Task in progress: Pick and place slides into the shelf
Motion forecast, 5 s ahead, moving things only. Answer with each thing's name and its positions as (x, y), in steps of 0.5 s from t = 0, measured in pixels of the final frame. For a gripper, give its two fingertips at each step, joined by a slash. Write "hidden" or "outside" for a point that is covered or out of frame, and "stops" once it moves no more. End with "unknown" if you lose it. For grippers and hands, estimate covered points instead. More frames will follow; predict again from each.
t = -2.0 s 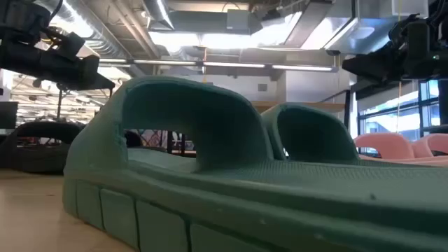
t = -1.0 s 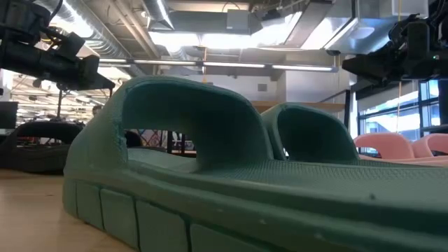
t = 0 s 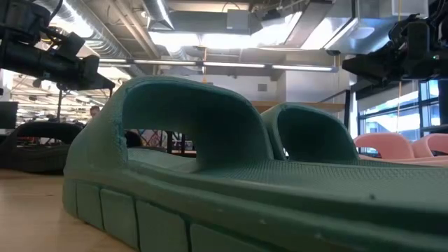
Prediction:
pink slide sandal: (437, 150) (437, 150) (437, 150) (437, 150) (437, 150) (437, 150) (437, 150) (437, 150) (433, 150) (427, 135) (420, 116)
robot's right gripper: (343, 64)/(342, 66) (344, 52)/(344, 54) (344, 46)/(343, 57) (347, 26)/(347, 41) (335, 31)/(331, 37) (389, 62)/(378, 66) (442, 93)/(429, 92) outside/(447, 144) (441, 146)/(431, 140) (426, 147)/(418, 140) (409, 144)/(408, 142)

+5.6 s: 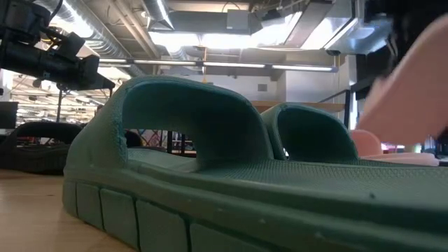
pink slide sandal: (412, 93) (333, 27) (323, 50) (314, 73) (307, 91) (312, 92) (317, 94) stops
robot's right gripper: (389, 84)/(389, 84) (318, 19)/(318, 19) (303, 58)/(303, 58) (296, 86)/(296, 86) (295, 81)/(295, 81) (302, 88)/(302, 86) (302, 90)/(300, 82) (304, 75)/(302, 69) (319, 67)/(311, 74) (342, 111)/(334, 108) (358, 141)/(349, 135)

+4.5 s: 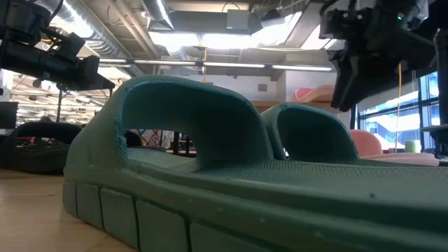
pink slide sandal: (380, 151) (380, 151) (377, 152) (375, 152) (340, 103) (295, 41) (278, 36) (280, 67) (282, 93) stops
robot's right gripper: (342, 111)/(334, 108) (358, 141)/(349, 135) (346, 137)/(337, 130) (334, 153)/(326, 143) (329, 142)/(329, 142) (273, 28)/(273, 28) (271, 62)/(271, 62) (271, 85)/(271, 85) (274, 93)/(274, 93) (275, 97)/(276, 92) (276, 100)/(277, 91)

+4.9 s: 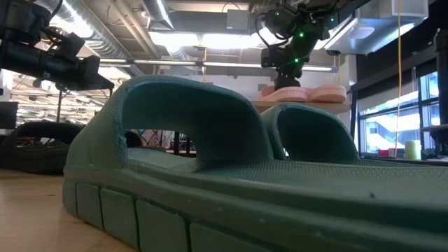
green slide sandal: (328, 146) (328, 146) (328, 146) (328, 146) (328, 146) (328, 146) (328, 146) (328, 146) (328, 146) (318, 146) (340, 128)
robot's right gripper: (275, 100)/(276, 90) (278, 101)/(278, 93) (278, 100)/(278, 94) (278, 100)/(279, 92) (276, 99)/(278, 91) (278, 76)/(281, 73) (279, 43)/(267, 48) (329, 71)/(296, 74) (331, 125)/(293, 114) (294, 141)/(275, 123) (284, 154)/(277, 145)

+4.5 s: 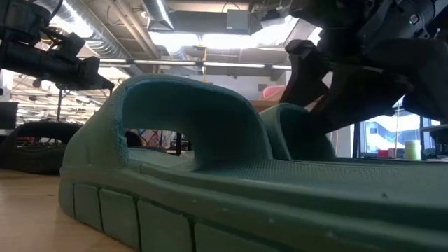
green slide sandal: (318, 146) (340, 128) (361, 110) (373, 109) (369, 133) (366, 152) (361, 152) stops
robot's right gripper: (294, 141)/(275, 123) (284, 154)/(277, 145) (312, 109)/(312, 109) (366, 120)/(367, 119) (366, 143)/(366, 142) (355, 149)/(356, 148) (351, 156)/(360, 149) (352, 143)/(361, 134) (361, 118)/(364, 110) (393, 72)/(386, 75) outside/(419, 97)

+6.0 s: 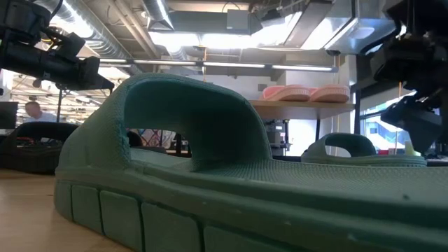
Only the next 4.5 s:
green slide sandal: (358, 153) (347, 153) (336, 153) (327, 153) (322, 153) (316, 153) stops
robot's right gripper: outside/(423, 152) outside/(420, 169) (393, 161)/(380, 165) (361, 160)/(356, 161) (347, 159)/(346, 158) (339, 156)/(338, 155) (332, 115)/(320, 121) (324, 72)/(302, 78) (264, 47)/(239, 57) (242, 65)/(203, 69)

